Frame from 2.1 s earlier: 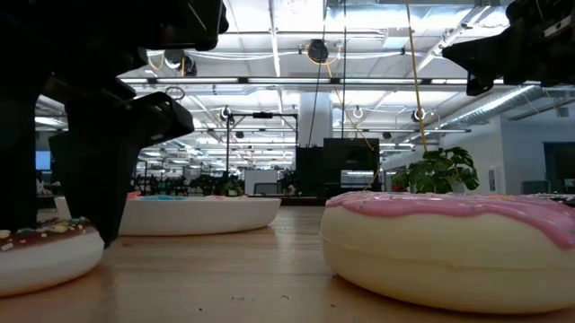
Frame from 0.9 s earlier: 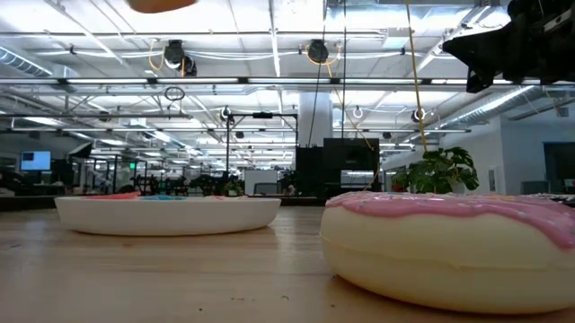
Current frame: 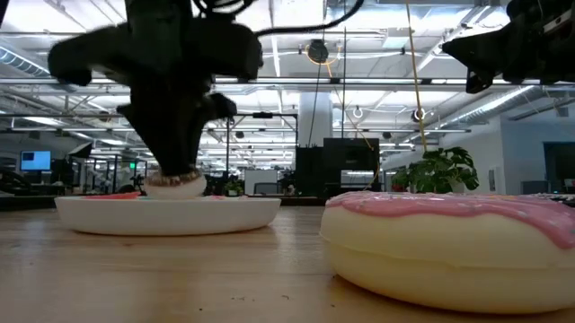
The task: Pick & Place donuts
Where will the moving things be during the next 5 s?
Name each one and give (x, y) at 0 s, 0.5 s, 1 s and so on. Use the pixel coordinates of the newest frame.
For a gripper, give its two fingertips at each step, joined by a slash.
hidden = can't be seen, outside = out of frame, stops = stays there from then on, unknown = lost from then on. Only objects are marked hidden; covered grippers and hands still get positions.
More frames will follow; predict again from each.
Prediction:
small chocolate sprinkle donut: (175, 187) (190, 200) (187, 209) stops
robot's left gripper: (189, 186)/(187, 186) (203, 201)/(196, 201) (228, 172)/(208, 170) outside (130, 12)/(130, 11) (136, 54)/(136, 54) (149, 62)/(149, 62) (149, 60)/(149, 60) (149, 48)/(148, 47) stops
robot's right gripper: (447, 51)/(447, 51) (447, 51)/(447, 51) (447, 51)/(447, 51) (447, 52)/(447, 52) (446, 54)/(446, 54) (438, 66)/(438, 66) (412, 24)/(412, 24) outside outside outside outside

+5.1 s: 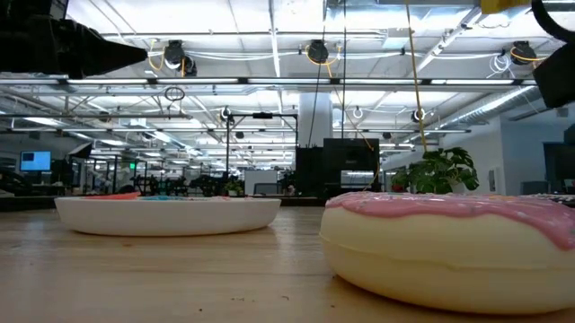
blue frosted donut: hidden hidden (505, 94) (424, 169) (426, 183) (428, 196) (429, 205) stops
robot's right gripper: outside outside (475, 98)/(475, 99) (408, 159)/(408, 159) (415, 170)/(415, 171) (413, 191)/(413, 191) (417, 191)/(418, 190) (406, 149)/(404, 153) (469, 81)/(446, 103) (461, 26)/(460, 27) (441, 50)/(441, 50)

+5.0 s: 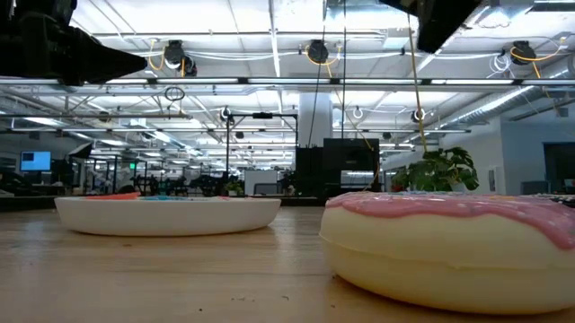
large dark chocolate frosted donut: (571, 224) (571, 224) (571, 224) (571, 224) (571, 224) (571, 224) (568, 177) (553, 92) (506, 141) (514, 156) (522, 172)
robot's left gripper: (149, 61)/(148, 60) (149, 65)/(148, 65) (149, 66)/(148, 65) (149, 66)/(148, 65) (149, 68)/(148, 68) stops
robot's right gripper: (441, 50)/(441, 50) (567, 121)/(533, 125) outside/(536, 163) (558, 168)/(503, 161) outside outside outside (556, 92)/(554, 92) (501, 147)/(499, 147) (519, 189)/(515, 189) (539, 183)/(503, 181)

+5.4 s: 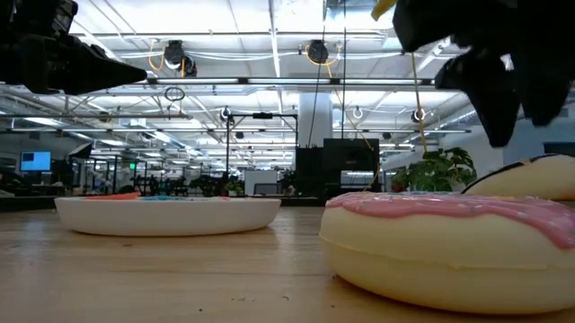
pink frosted donut: (458, 251) (458, 251) (458, 251) (458, 251) (458, 251) (458, 251) (458, 251) (458, 251) (461, 246) (442, 234) (396, 156)
robot's right gripper: (527, 129)/(494, 138) (543, 23)/(509, 56) (499, 33)/(497, 35) outside (347, 41)/(347, 41) (351, 100)/(351, 100) (385, 106)/(343, 119) (394, 182)/(341, 179) (407, 248)/(351, 228) (401, 250)/(365, 236) (353, 102)/(352, 103)

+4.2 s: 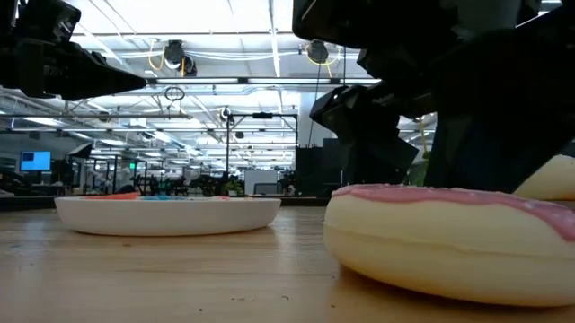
pink frosted donut: (462, 244) (425, 225) (370, 88) (387, 165) (402, 179) (405, 184) (403, 179) (397, 183) stops
robot's left gripper: (148, 81)/(147, 80) (148, 81)/(147, 80) (148, 80)/(147, 80) (148, 84)/(146, 84) (148, 84)/(146, 84) (148, 84)/(146, 84) (148, 84)/(146, 84) (148, 83)/(146, 83) (150, 68)/(150, 67) (152, 45)/(152, 45) (154, 71)/(154, 70)
robot's right gripper: (418, 255)/(361, 234) (374, 233)/(371, 232) (335, 59)/(334, 59) (369, 169)/(369, 169) (380, 183)/(379, 183) (386, 200)/(384, 200) (381, 164)/(370, 169) (378, 163)/(368, 168) outside (445, 17)/(445, 17) (461, 28)/(461, 28)

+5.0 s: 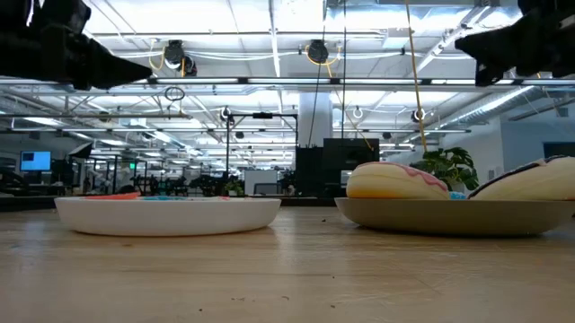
robot's left gripper: (155, 70)/(155, 70) (153, 84)/(153, 84) (141, 67)/(141, 67) (142, 72)/(141, 72) stops
robot's right gripper: (463, 24)/(463, 24) (454, 58)/(454, 58) (463, 47)/(463, 47) (463, 54)/(463, 54) stops

